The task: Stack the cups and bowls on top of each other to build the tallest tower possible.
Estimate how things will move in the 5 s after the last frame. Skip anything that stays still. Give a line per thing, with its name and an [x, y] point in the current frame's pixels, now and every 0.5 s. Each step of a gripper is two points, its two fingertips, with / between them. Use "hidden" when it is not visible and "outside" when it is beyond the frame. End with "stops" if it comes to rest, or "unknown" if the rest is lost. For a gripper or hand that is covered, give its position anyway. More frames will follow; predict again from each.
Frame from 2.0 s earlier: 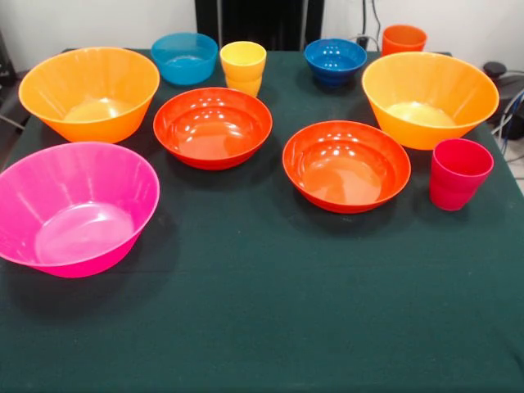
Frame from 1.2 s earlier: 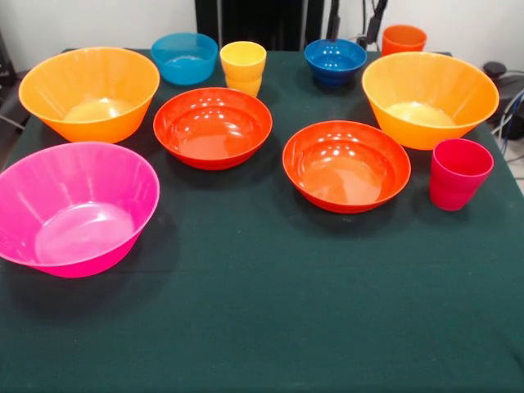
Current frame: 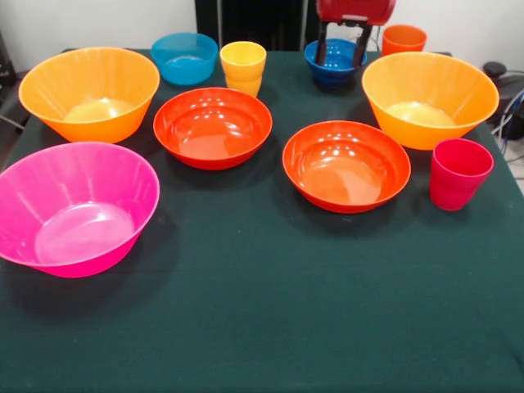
gripper: [355, 66]/[328, 64] [359, 63]/[332, 61] [364, 60]/[336, 57] [364, 59]/[337, 56] [363, 57]/[336, 55] [358, 57]/[331, 54] stops

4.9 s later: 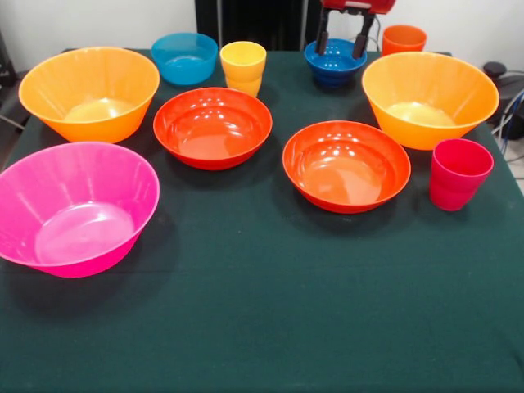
gripper: [356, 57]/[329, 54] [350, 58]/[323, 54] [346, 58]/[319, 55] [346, 58]/[319, 55] [347, 58]/[320, 55] [351, 58]/[324, 54] [351, 57]/[324, 54] [348, 59]/[321, 56] [309, 57]/[280, 52] [269, 41]/[240, 35] [265, 31]/[238, 26]

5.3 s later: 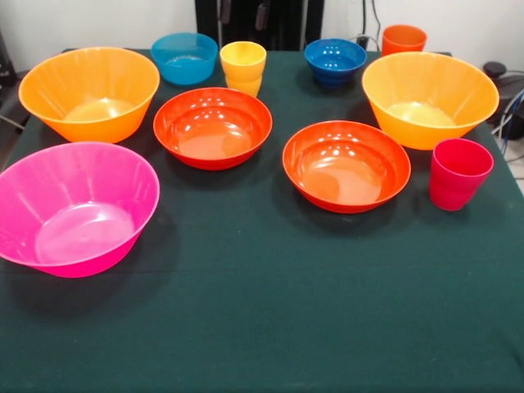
translucent light blue bowl: [184, 58] [184, 58] [184, 58] [184, 58] [184, 58] [184, 49] [184, 36] [178, 47] [171, 64] stops
gripper: [260, 27]/[233, 22] [227, 26]/[201, 21] [204, 25]/[179, 20] [204, 32]/[181, 28] [210, 36]/[188, 33] [211, 36]/[190, 33] [213, 41]/[193, 38] [212, 43]/[191, 40] [194, 41]/[172, 37] [189, 37]/[165, 33] [193, 40]/[170, 36]

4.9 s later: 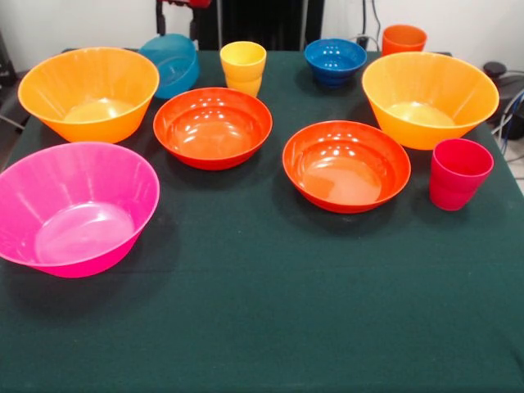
translucent light blue bowl: [169, 66] [176, 71] [176, 71] [176, 71] [176, 71] [176, 71] [176, 71] [177, 71] [180, 69] [173, 69] [166, 59]
gripper: [192, 39]/[169, 35] [197, 42]/[173, 39] [208, 49]/[185, 47] [218, 53]/[195, 53] [224, 58]/[201, 59] [228, 63]/[205, 63] [228, 66]/[206, 67] [227, 67]/[205, 68] [218, 68]/[210, 68] [209, 67]/[209, 67] [199, 60]/[199, 60]

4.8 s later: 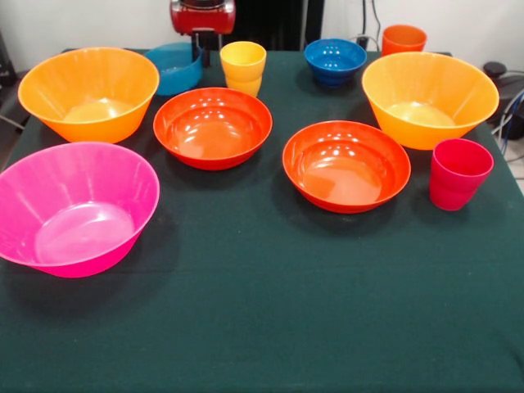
translucent light blue bowl: [169, 68] [161, 45] [162, 16] [172, 6] hidden [276, 2] [302, 8] [332, 25] [337, 41] [333, 70] [331, 103]
gripper: [203, 66]/[203, 66] [197, 38]/[197, 38] [201, 14]/[201, 14] outside outside outside [351, 1]/[351, 1] [375, 23]/[375, 23] [379, 42]/[379, 42] [375, 75]/[375, 75] [374, 112]/[374, 112]

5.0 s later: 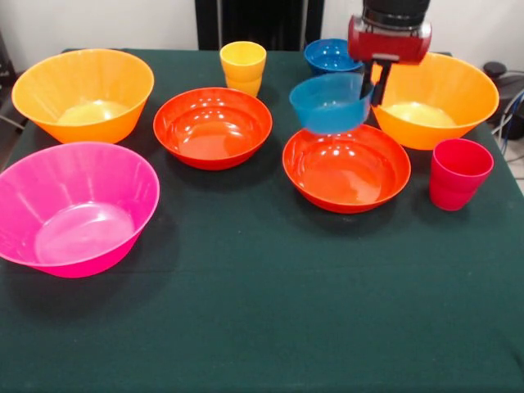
translucent light blue bowl: [331, 103] [330, 135] [330, 141] [335, 149] [343, 156] stops
gripper: [374, 109]/[374, 109] [372, 134]/[372, 134] [372, 145]/[372, 145] [375, 146]/[371, 146] [387, 148]/[358, 145] [387, 147]/[357, 144] [394, 133]/[361, 129] [402, 104]/[366, 100] [352, 66]/[317, 61] [273, 52]/[242, 44] [239, 51]/[211, 43]

